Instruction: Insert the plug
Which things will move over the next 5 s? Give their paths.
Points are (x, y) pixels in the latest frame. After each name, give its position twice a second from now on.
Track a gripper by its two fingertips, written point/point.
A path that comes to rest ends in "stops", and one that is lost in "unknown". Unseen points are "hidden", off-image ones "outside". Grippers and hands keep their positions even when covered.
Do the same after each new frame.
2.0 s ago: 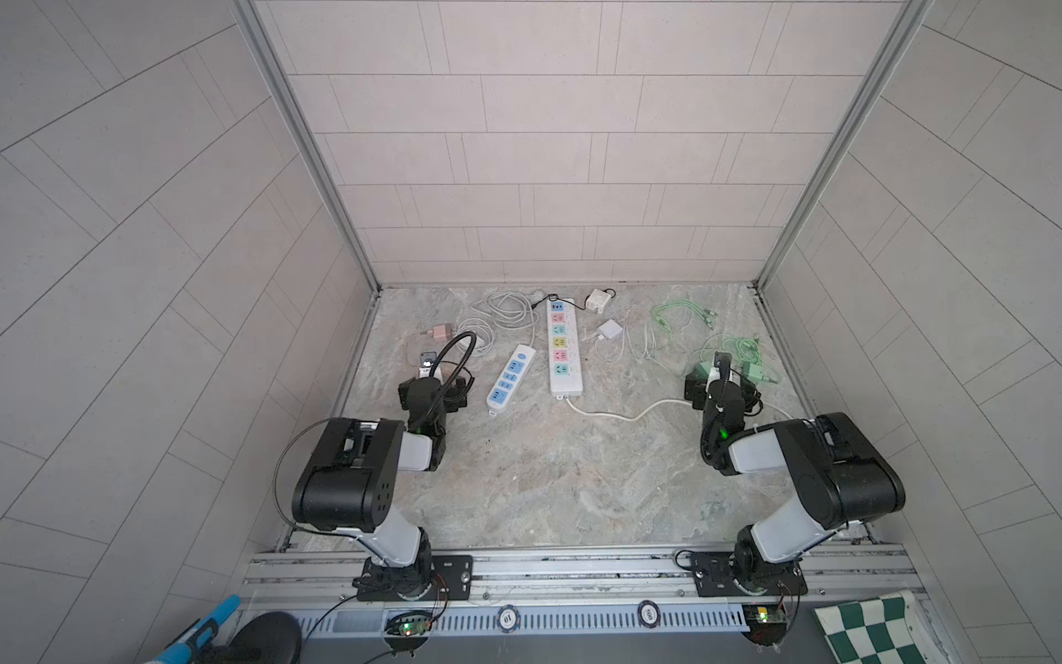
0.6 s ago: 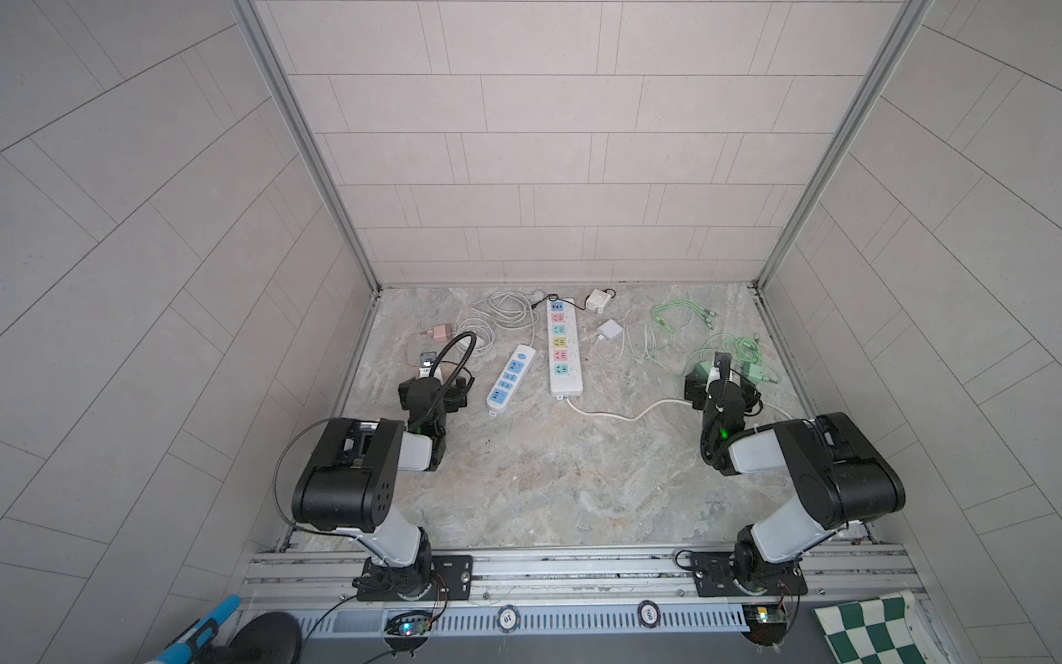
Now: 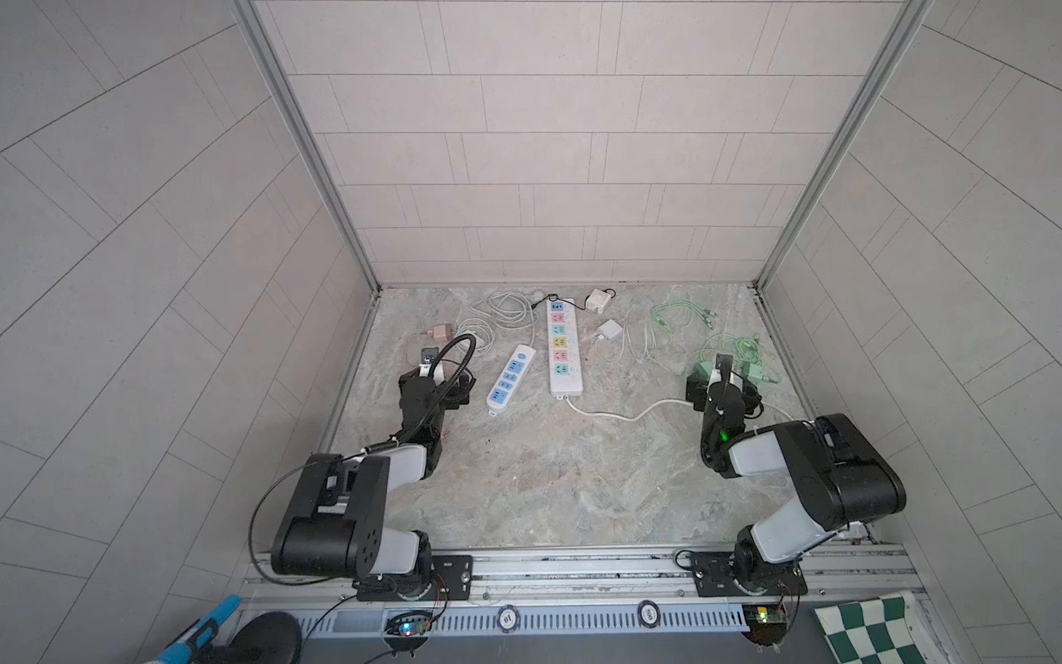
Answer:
small white power strip with blue sockets: (511, 377) (511, 377) (511, 377) (511, 377) (511, 378) (520, 390) (547, 426) (553, 441) (544, 438) stops
left gripper: (438, 377)/(463, 377) (446, 357)/(471, 357) (474, 360)/(493, 373) (505, 363)/(524, 374) (507, 370)/(527, 378) (512, 387)/(533, 393) (536, 421)/(559, 425) (535, 428)/(557, 431) (501, 403)/(524, 405) (474, 366)/(496, 361) (466, 349)/(489, 339)
right gripper: (692, 392)/(710, 382) (692, 364)/(704, 345) (670, 382)/(673, 365) (639, 394)/(637, 382) (629, 399)/(625, 387) (628, 403)/(625, 391) (636, 410)/(632, 399) (638, 414)/(635, 402) (636, 416)/(633, 404) (631, 417)/(627, 405) (625, 417)/(622, 405)

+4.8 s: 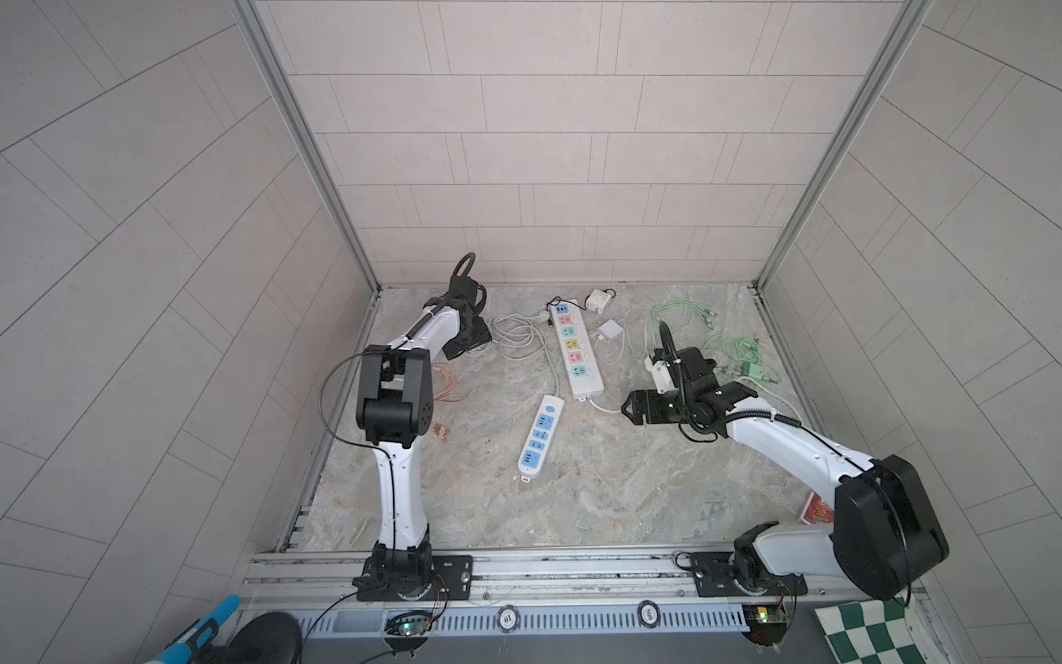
white charger plug with cable: (471, 342) (472, 343) (473, 344) (473, 344) (473, 345) (473, 347) (473, 351) (470, 361) (470, 379) (463, 389) (463, 392)
left gripper: (466, 350)/(489, 340) (465, 347)/(487, 336) (465, 345)/(485, 332) (463, 344)/(484, 330) (461, 345)/(483, 331) (461, 348)/(483, 335) (461, 353)/(483, 340) (458, 364)/(479, 352) (459, 381)/(482, 369) (455, 390)/(477, 378) (453, 395)/(473, 385)

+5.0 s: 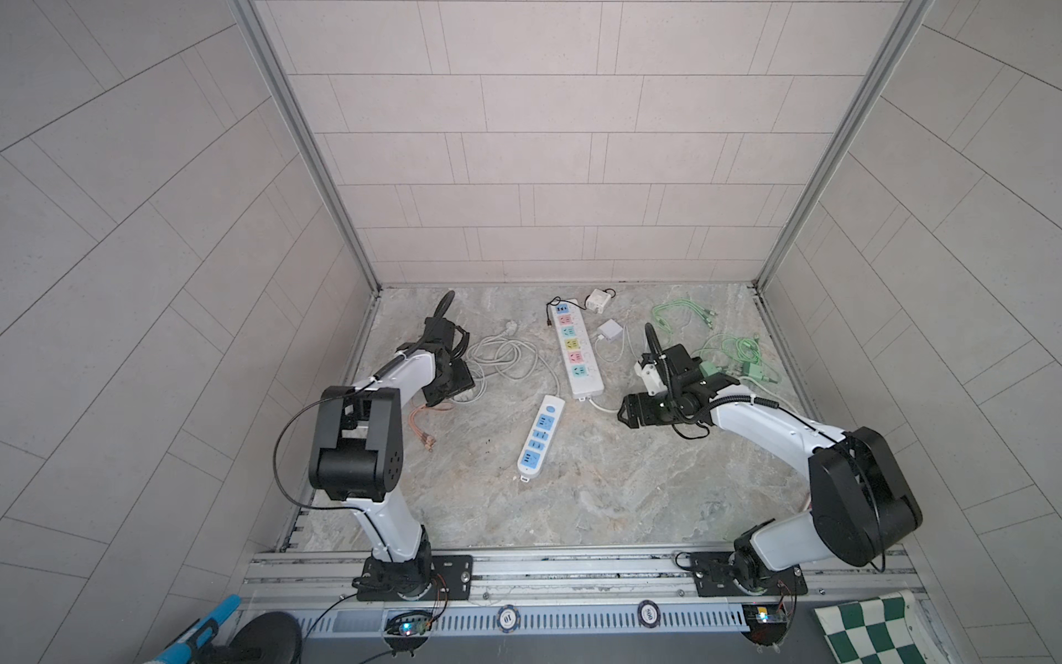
white charger plug with cable: (463, 392) (463, 392) (464, 390) (467, 382) (476, 361) (503, 359) (547, 374) (558, 381) stops
left gripper: (453, 395)/(473, 385) (453, 395)/(475, 385) (455, 394)/(476, 385) (459, 385)/(478, 380) (467, 362)/(485, 364) (496, 359)/(512, 366) (539, 372)/(551, 384) (550, 379)/(561, 393) stops
right gripper: (622, 422)/(619, 412) (622, 422)/(619, 412) (621, 422)/(618, 412) (615, 418)/(612, 409) (600, 408)/(598, 399) (585, 400)/(583, 392) (577, 391)/(575, 383) (575, 393)/(573, 385) (565, 398)/(565, 390) (555, 405)/(555, 395) (559, 385)/(559, 377)

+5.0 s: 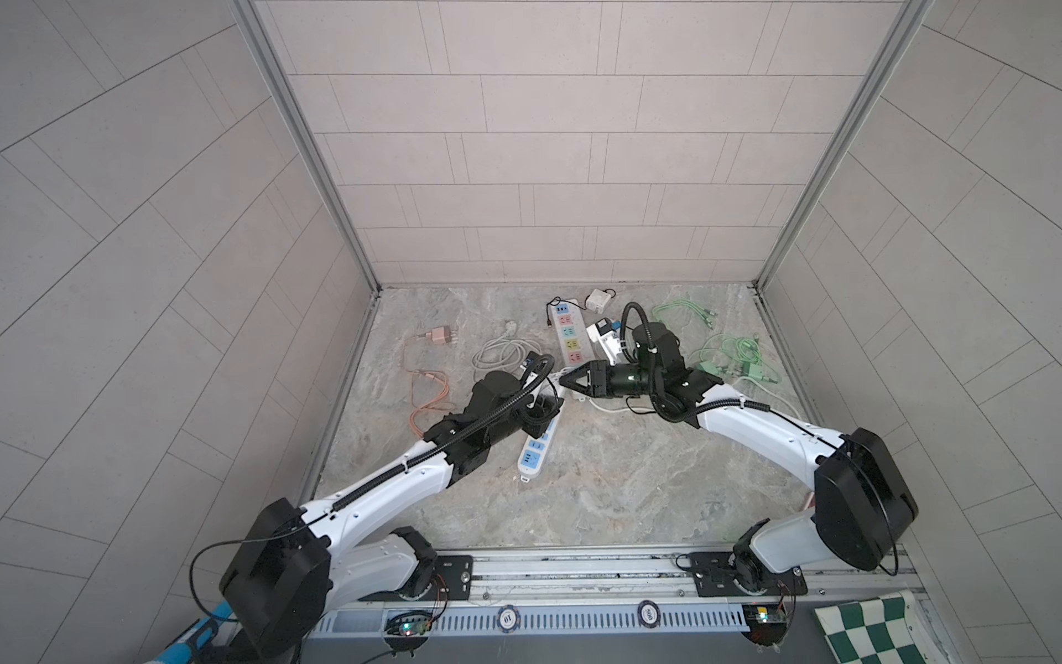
white charger plug with cable: (553, 385) (553, 383) (554, 384) (554, 384) (564, 380) (564, 383) (563, 390) (562, 397) (556, 401) (545, 404) (542, 407)
left gripper: (546, 383)/(559, 397) (546, 382)/(561, 395) (547, 382)/(563, 396) (545, 382)/(564, 398) (541, 376)/(561, 396) (544, 377)/(564, 396) (543, 369)/(563, 386) (542, 362)/(562, 377) (538, 362)/(558, 376) (520, 372)/(540, 383) (514, 383)/(534, 393)
right gripper: (559, 385)/(559, 377) (556, 389)/(556, 380) (556, 392)/(556, 382) (556, 391)/(558, 382) (566, 389)/(569, 380) (564, 391)/(567, 381) (561, 397)/(567, 387) (559, 402)/(565, 392) (553, 407)/(561, 397) (542, 412)/(552, 402) (539, 416)/(549, 405)

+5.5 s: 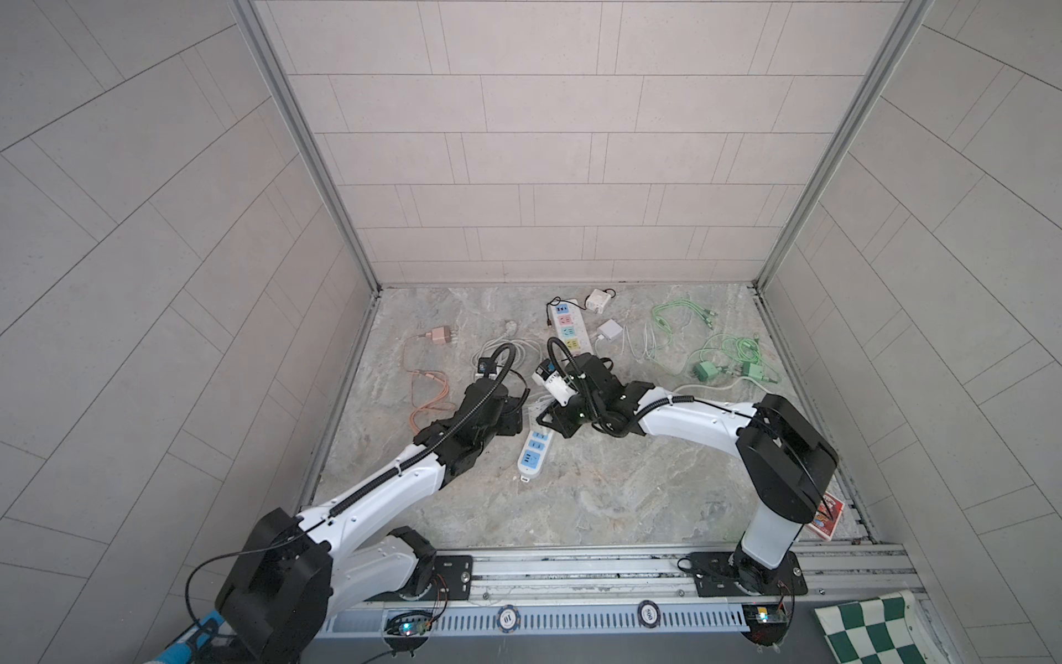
left gripper: (508, 395)/(528, 403) (502, 405)/(522, 411) (498, 410)/(518, 417) (496, 415)/(516, 421) (497, 414)/(516, 421) (499, 416)/(518, 424) (513, 427)/(529, 440) (519, 429)/(531, 442) (518, 418)/(532, 428) (516, 410)/(531, 420) (520, 405)/(535, 415)

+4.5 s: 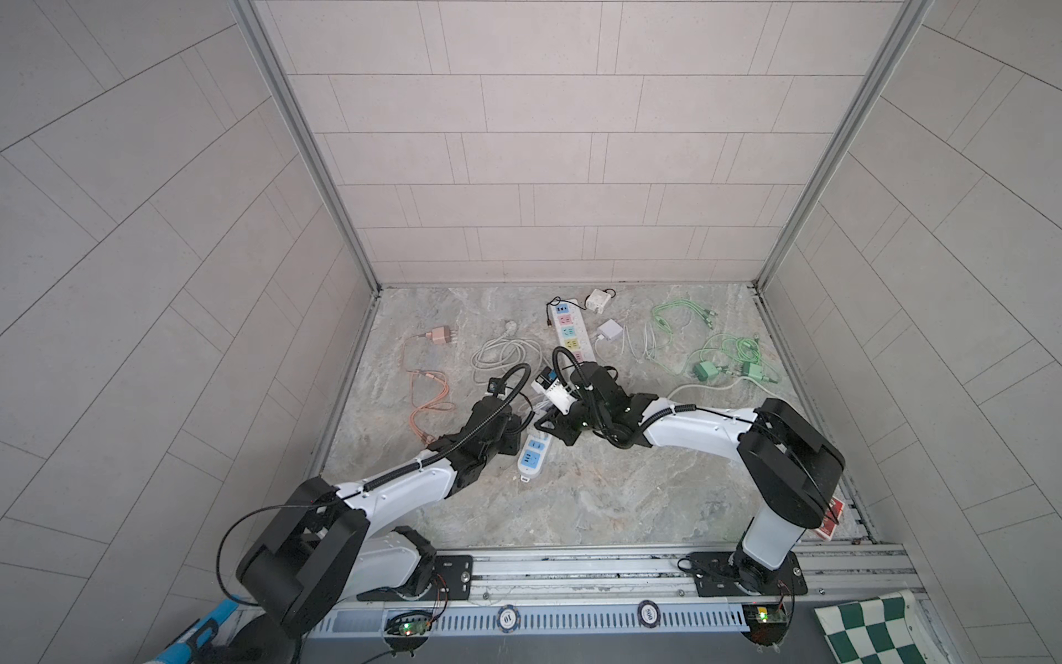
left gripper: (516, 410)/(531, 420) (520, 405)/(534, 415) (521, 405)/(536, 415) (522, 405)/(537, 415) (521, 404)/(536, 413) (507, 408)/(525, 415) (480, 381)/(500, 391) (451, 349)/(473, 362) (446, 334)/(468, 331) (445, 329)/(467, 317) (443, 333)/(465, 320)
right gripper: (534, 425)/(544, 413) (535, 425)/(545, 413) (539, 426)/(549, 415) (541, 429)/(551, 417) (541, 435)/(551, 423) (532, 436)/(542, 425) (549, 437)/(559, 423) (569, 442)/(579, 425) (576, 444)/(586, 429) (580, 447)/(590, 432) (590, 442)/(600, 429)

